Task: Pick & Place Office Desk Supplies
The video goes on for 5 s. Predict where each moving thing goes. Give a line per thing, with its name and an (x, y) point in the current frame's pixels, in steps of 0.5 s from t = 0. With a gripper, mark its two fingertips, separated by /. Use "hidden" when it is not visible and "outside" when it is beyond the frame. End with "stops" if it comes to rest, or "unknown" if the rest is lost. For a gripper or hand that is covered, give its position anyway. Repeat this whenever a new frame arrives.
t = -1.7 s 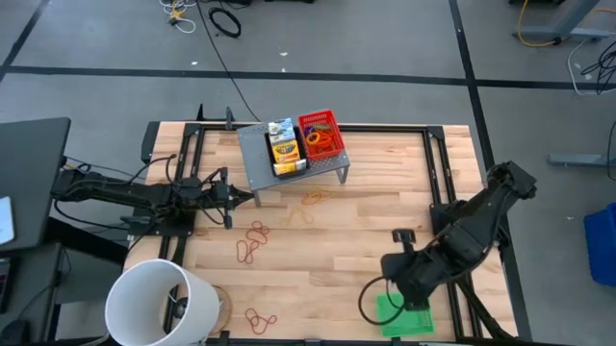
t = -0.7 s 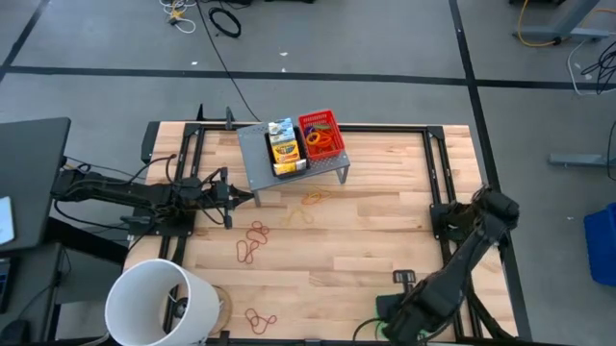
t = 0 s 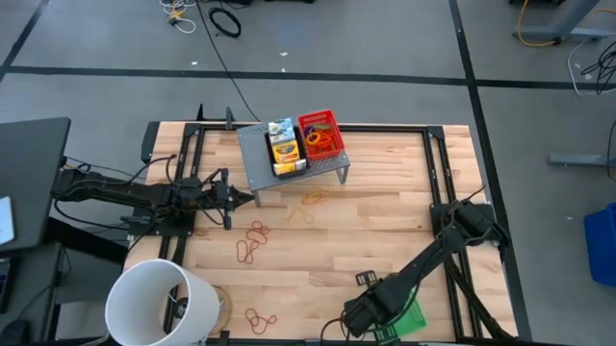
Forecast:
green plastic tray: (398, 318) (372, 296) (349, 265) (346, 259) (346, 260) (346, 260) (346, 260) (346, 260) (347, 261) (351, 268) (352, 270)
robot's right gripper: (372, 311)/(372, 311) (350, 283)/(350, 283) (331, 245)/(331, 245) (334, 251)/(332, 245) (335, 254)/(332, 241) (309, 229)/(305, 218) (313, 210)/(309, 200) (313, 203)/(309, 194) (314, 207)/(314, 207) (315, 211)/(314, 210) (314, 203)/(309, 193)

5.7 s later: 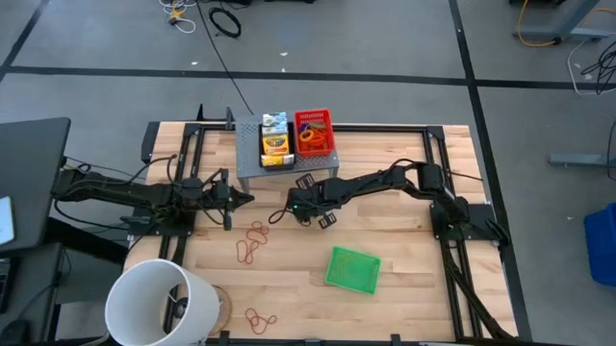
robot's right gripper: (313, 203)/(309, 196) (318, 204)/(317, 204) (323, 208)/(323, 208) (323, 212)/(322, 207) (324, 214)/(324, 214) (332, 211)/(332, 211) (347, 239)/(347, 239) (352, 264)/(352, 264) (350, 267)/(350, 267) (343, 257)/(341, 246) (349, 271)/(345, 259)

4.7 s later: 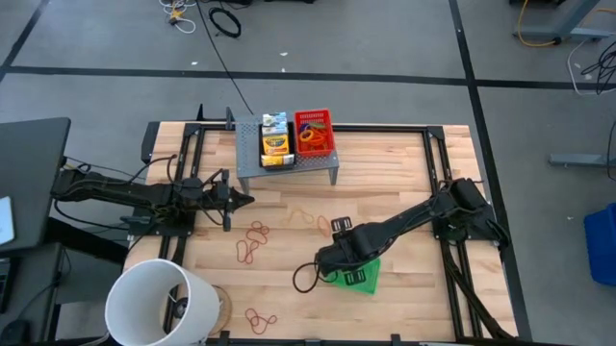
orange rubber band: (324, 226) (324, 226) hidden hidden hidden hidden hidden hidden hidden hidden (355, 267)
robot's right gripper: (342, 258)/(339, 245) (349, 272)/(347, 261) (325, 257)/(322, 245) (318, 235)/(316, 224) (323, 235)/(321, 224) (322, 229)/(321, 228) (323, 229)/(323, 229) (342, 259)/(342, 259) (353, 269)/(351, 263) (337, 264)/(332, 250) (303, 235)/(299, 222)

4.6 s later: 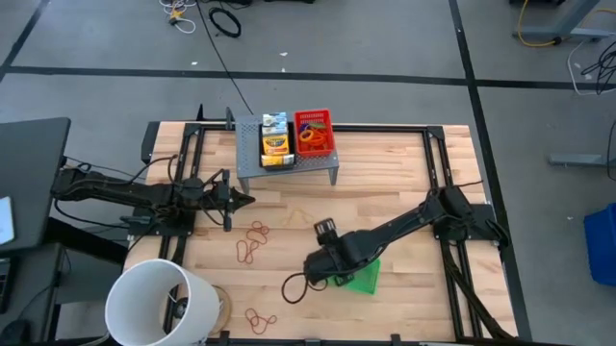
robot's right gripper: (328, 254)/(323, 241) (299, 231)/(296, 218) (299, 217)/(298, 205) (302, 218)/(300, 207) (301, 221)/(301, 221) (309, 231)/(309, 231) (339, 250)/(339, 250) (350, 275)/(350, 275) (346, 276)/(344, 271) (347, 272)/(344, 258) (354, 251)/(351, 240)

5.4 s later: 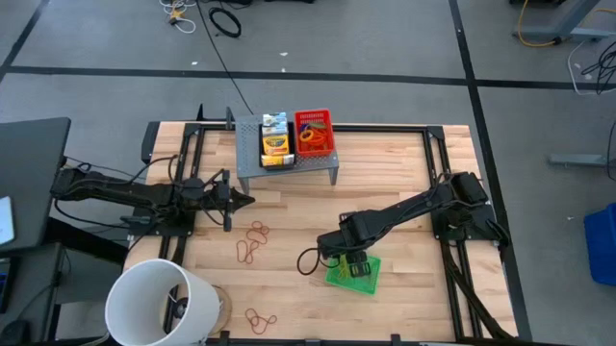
robot's right gripper: (352, 255)/(350, 244) (340, 253)/(340, 243) (341, 253)/(340, 247) (340, 251)/(339, 243) (342, 251)/(342, 243) (340, 247)/(340, 246) (340, 250)/(340, 246) (337, 248)/(334, 236) (337, 249)/(334, 237) (343, 254)/(341, 241) (358, 263)/(356, 251)

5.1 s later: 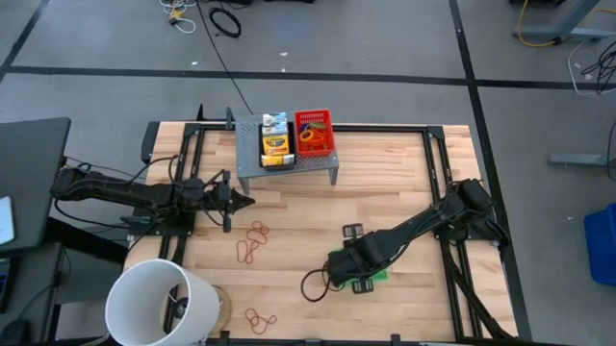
red rubber band: (257, 233) (257, 233) (257, 233) (257, 233) (263, 234) (276, 234) (290, 236) hidden hidden hidden (313, 265)
robot's left gripper: (256, 201)/(256, 202) (256, 200)/(256, 201) (260, 217)/(259, 221) (263, 226)/(260, 239) (268, 231)/(267, 235) (282, 233)/(282, 233) (296, 231)/(296, 231) (297, 235)/(297, 235) (298, 235)/(298, 236) (295, 235)/(294, 237) (289, 230)/(287, 239)
robot's right gripper: (351, 264)/(350, 252) (299, 281)/(293, 269) (307, 265)/(302, 254) (326, 258)/(322, 247) (327, 262)/(323, 250) (328, 265)/(324, 254) (313, 253)/(311, 242) (300, 246)/(299, 235) (295, 242)/(294, 234) (303, 242)/(303, 241) (312, 236)/(312, 236)

